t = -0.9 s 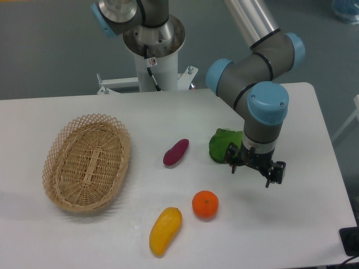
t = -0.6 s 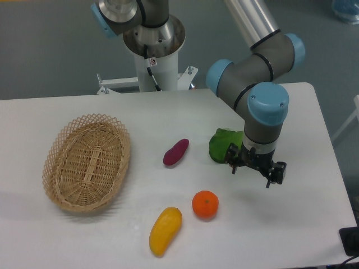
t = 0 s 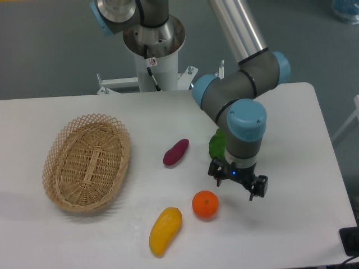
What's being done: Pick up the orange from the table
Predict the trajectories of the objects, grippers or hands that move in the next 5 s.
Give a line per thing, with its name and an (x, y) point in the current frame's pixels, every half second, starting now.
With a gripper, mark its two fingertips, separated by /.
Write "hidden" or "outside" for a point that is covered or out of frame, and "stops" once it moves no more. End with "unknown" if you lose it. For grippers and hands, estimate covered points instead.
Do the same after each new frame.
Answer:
orange: (205, 205) (205, 205) (205, 205) (205, 205) (205, 205) (205, 206) (208, 206) (212, 206) (217, 206) (241, 194) (249, 192)
gripper: (252, 196)/(222, 184) (239, 201)/(210, 188) (236, 207)/(207, 193) (223, 209)/(196, 194) (219, 210)/(192, 194) (222, 208)/(195, 194) (222, 210)/(195, 196) (219, 210)/(198, 199) (227, 210)/(204, 199) (256, 196)/(232, 183) (265, 193)/(239, 180)

